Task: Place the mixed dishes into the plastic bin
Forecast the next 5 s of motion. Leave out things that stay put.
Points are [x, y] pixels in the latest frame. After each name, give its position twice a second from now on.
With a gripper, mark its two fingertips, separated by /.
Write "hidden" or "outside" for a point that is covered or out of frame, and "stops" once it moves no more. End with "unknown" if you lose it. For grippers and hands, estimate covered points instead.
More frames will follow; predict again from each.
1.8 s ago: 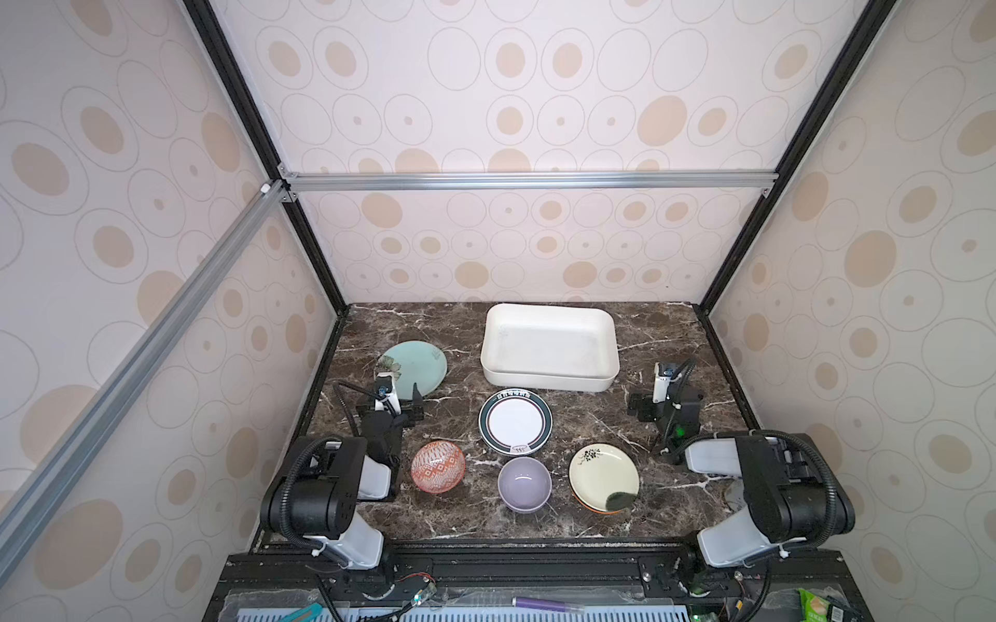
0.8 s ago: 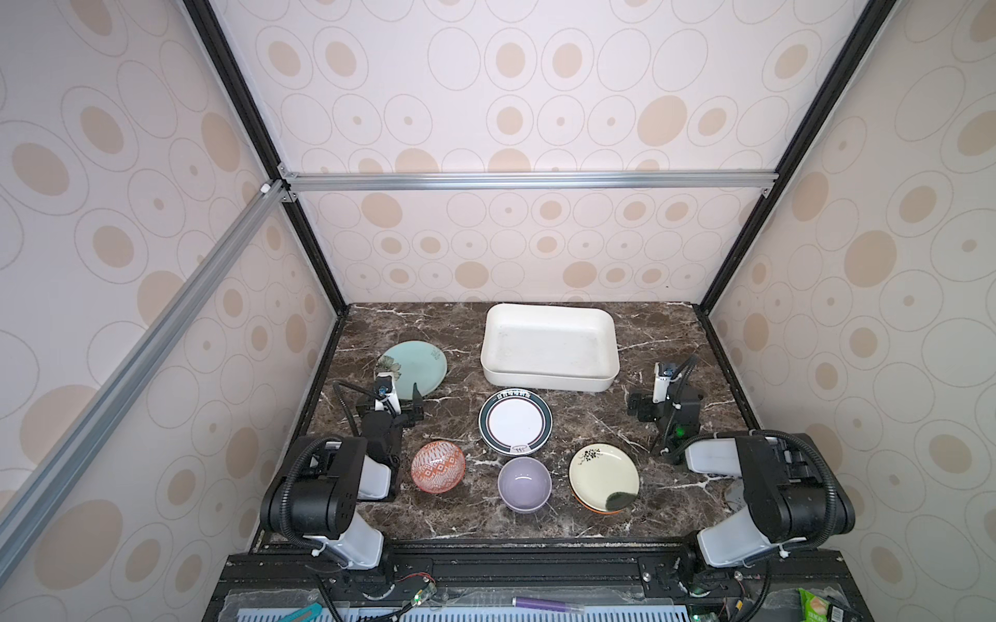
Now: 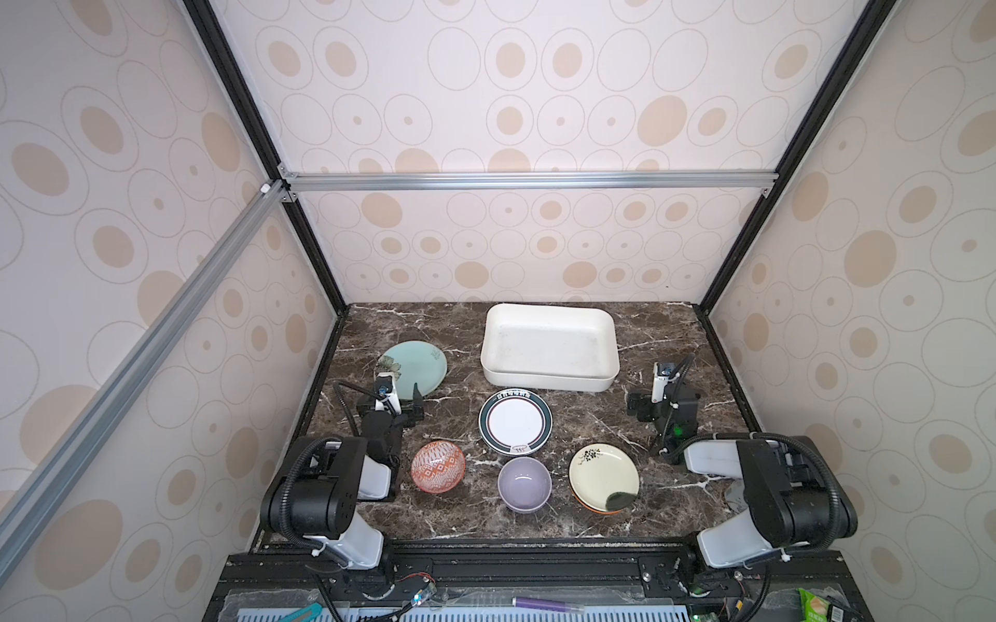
mint green flower plate: [411, 370] [411, 370] [411, 370] [411, 370] [411, 370] [416, 369] [428, 365] [433, 363] [431, 353] [452, 327] [509, 334]
robot's left gripper: [375, 387]/[415, 385] [349, 345]/[390, 331] [358, 373]/[383, 356] [370, 390]/[386, 374] [380, 392]/[392, 377] [387, 383]/[397, 372] [400, 378]/[401, 377] [404, 369]/[405, 368] [401, 357]/[402, 356] [415, 329]/[416, 328] [480, 325]/[481, 324]
robot's right gripper: [634, 387]/[673, 387] [628, 319]/[671, 322] [583, 353]/[615, 356] [572, 352]/[601, 355] [567, 351]/[596, 354] [559, 347]/[587, 349] [560, 351]/[589, 353] [565, 347]/[595, 349] [566, 349]/[596, 350] [554, 357]/[585, 357] [557, 363]/[590, 361]

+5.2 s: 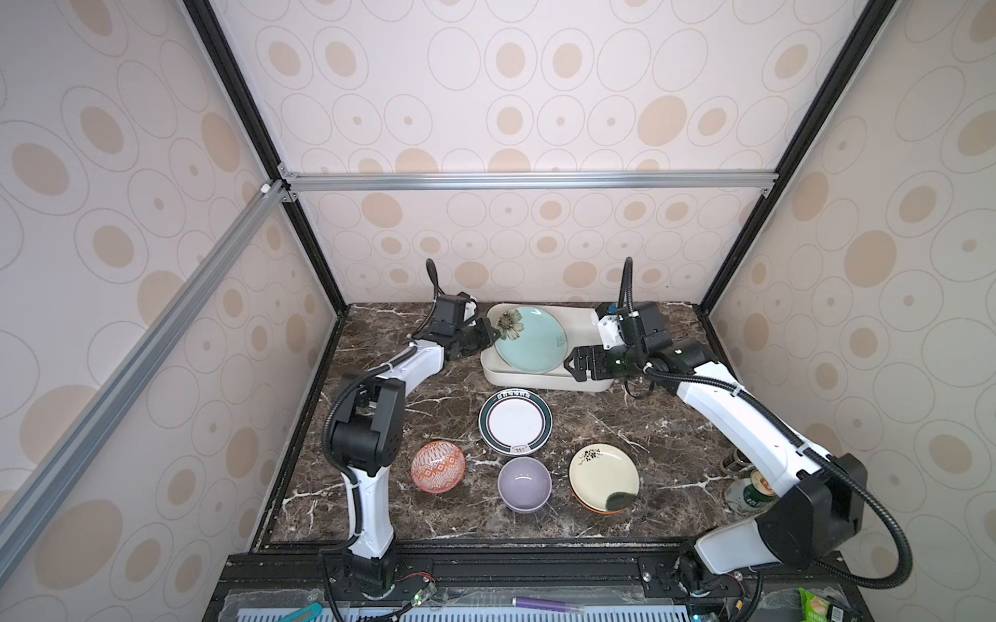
mint green flower plate: [531, 339] [531, 339] [528, 345] [523, 351] [523, 353] [523, 353] [523, 353] [523, 353] [521, 353] [517, 349] [508, 344]
white plastic bin: [549, 347] [549, 347] [549, 347] [539, 350] [536, 351] stops
robot's left gripper: [497, 333]/[498, 332] [505, 333]/[506, 332] [500, 339]/[501, 339] [482, 344]/[497, 341] [481, 333]/[498, 329] [560, 328]/[581, 332] [550, 345]/[573, 352] [543, 356]/[565, 365] [533, 353]/[554, 363] [522, 355]/[543, 365] [508, 354]/[530, 363]
robot's right gripper: [564, 363]/[598, 359] [571, 365]/[606, 360] [567, 370]/[602, 365] [564, 369]/[599, 364] [568, 371]/[603, 366] [585, 369]/[624, 365] [593, 376]/[633, 373] stops

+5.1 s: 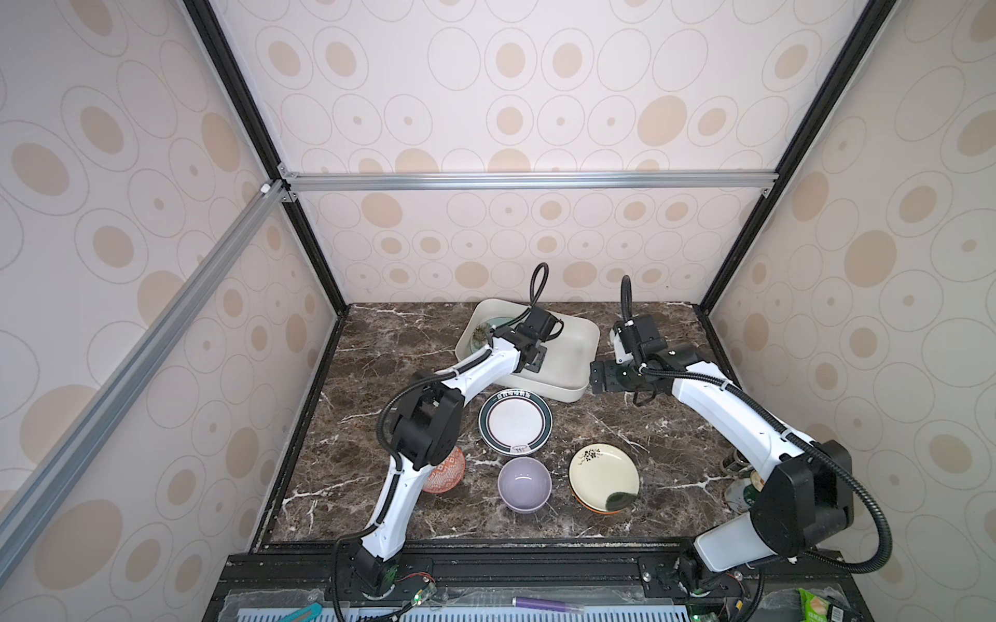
robot's left gripper: [508, 347]/[532, 356] [438, 339]/[465, 341] [442, 340]/[466, 340] [458, 345]/[463, 345] [461, 353]/[463, 353] [457, 361]/[473, 360] [447, 350]/[471, 348] [429, 382]/[467, 379] [424, 393]/[463, 390] stops
robot's right gripper: [591, 378]/[630, 377] [589, 388]/[627, 389] [580, 370]/[601, 375] [587, 361]/[598, 364] [585, 346]/[595, 348] [583, 345]/[600, 348] [599, 355]/[623, 358] [572, 401]/[597, 398] [554, 455]/[578, 446] [539, 473]/[561, 464] [535, 480]/[546, 475]

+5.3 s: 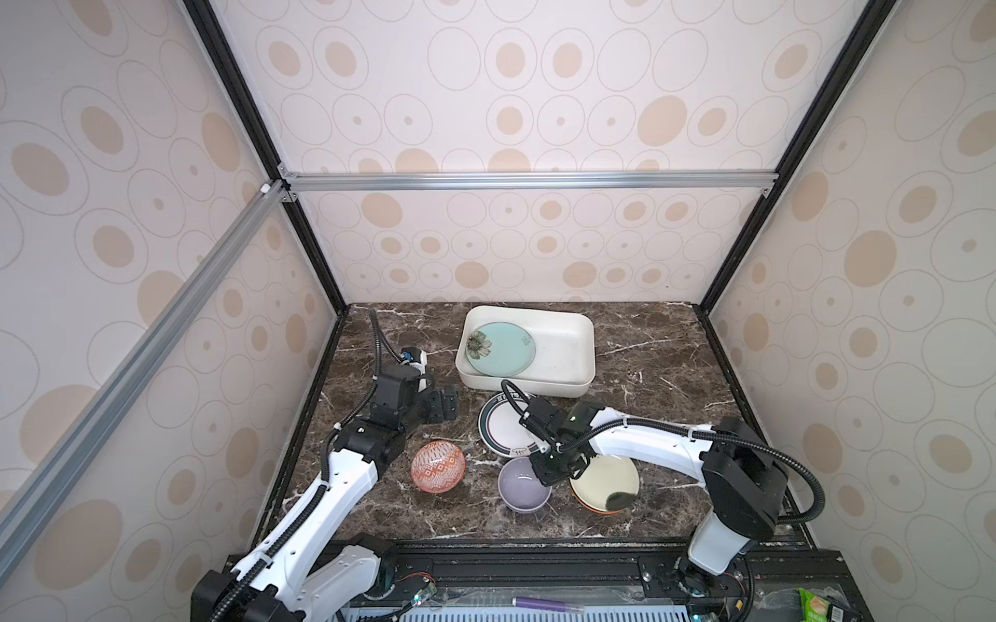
purple bowl: [524, 484] [532, 480] [548, 409] [561, 350] stops
robot's left gripper: [418, 393]/[458, 391] [418, 393]/[458, 391] [422, 384]/[462, 383] [445, 351]/[482, 351] [452, 356]/[488, 356] [452, 356]/[488, 356] [452, 356]/[488, 356] [436, 381]/[474, 380] [407, 424]/[447, 414] [398, 454]/[434, 433] [401, 460]/[435, 438]
robot's right gripper: [539, 480]/[543, 478] [545, 476]/[547, 475] [559, 418]/[562, 417] [578, 336]/[581, 336] [584, 338]/[588, 339] [576, 340]/[581, 341] [576, 334]/[583, 335] [574, 332]/[588, 334] [499, 413]/[515, 408] [463, 453]/[480, 445] [449, 461]/[465, 455]

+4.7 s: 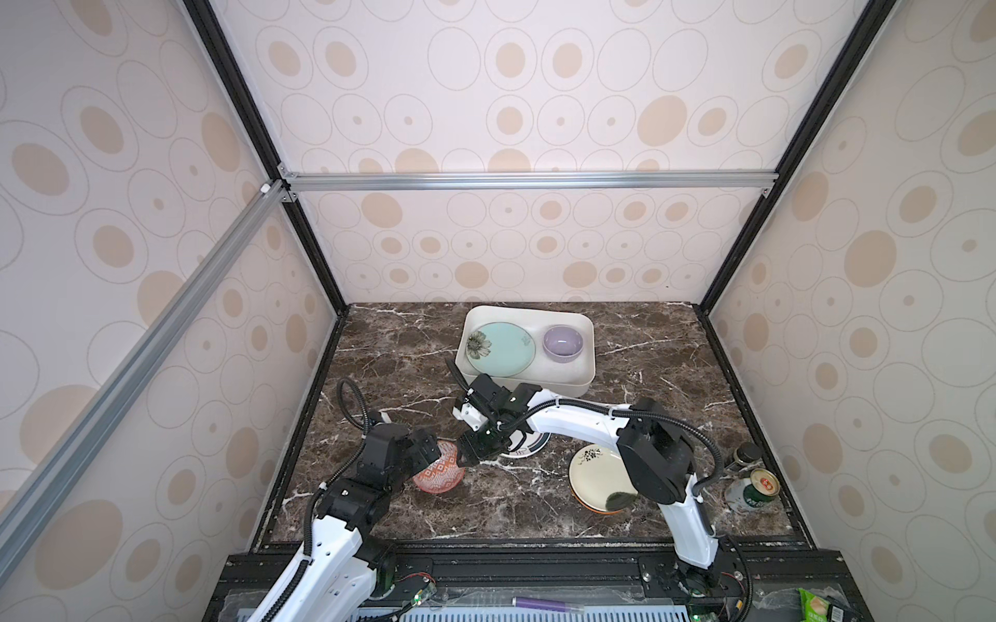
red patterned bowl: [437, 466] [439, 466] [445, 463] [459, 450] [504, 399] [548, 348] [562, 336] stops
robot's left gripper: [399, 459]/[434, 436] [402, 461]/[436, 439] [404, 459]/[437, 437] [403, 425]/[437, 405] [422, 393]/[458, 377] [441, 371]/[475, 357] [449, 367]/[482, 354] [453, 365]/[485, 352] [452, 368]/[484, 356] [452, 369]/[485, 356] [452, 359]/[486, 350]
robot's right gripper: [454, 463]/[472, 456] [448, 461]/[462, 456] [454, 466]/[456, 465] [471, 441]/[473, 440] [545, 350]/[547, 351] [577, 327]/[579, 327] [578, 334]/[582, 335] [575, 339]/[588, 341] [583, 336]/[588, 337] [583, 334]/[586, 335] [578, 338]/[592, 340]

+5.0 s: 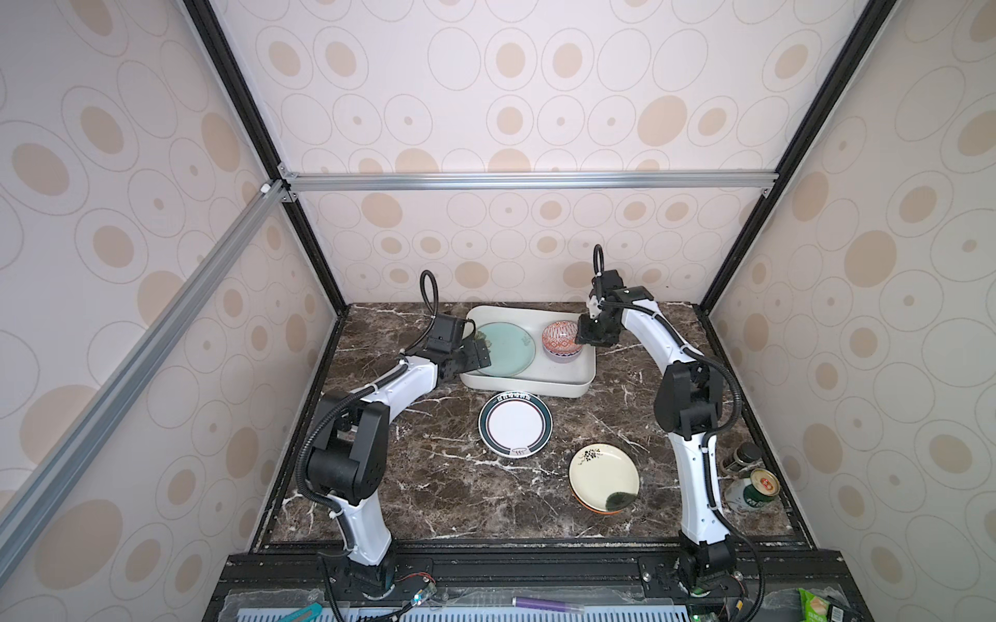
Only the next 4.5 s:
white plate with dark green rim: [515, 425] [515, 425] [515, 425] [515, 425] [516, 425] [522, 426] [522, 426] [517, 424] [512, 403] [509, 359]
robot's left gripper: [452, 362]/[486, 353] [444, 361]/[477, 358] [456, 408]/[480, 407] [467, 420]/[478, 419] [477, 420]/[484, 420] [490, 414]/[491, 414] [495, 411]/[496, 411] [477, 399]/[500, 400] [435, 369]/[471, 364] [427, 372]/[464, 364]
robot's right gripper: [577, 337]/[591, 340] [588, 363]/[605, 365] [557, 410]/[571, 409] [547, 419]/[560, 419] [546, 425]/[559, 425] [544, 423]/[556, 423] [549, 415]/[553, 415] [544, 412]/[545, 412] [538, 385]/[539, 385] [536, 325]/[537, 326]

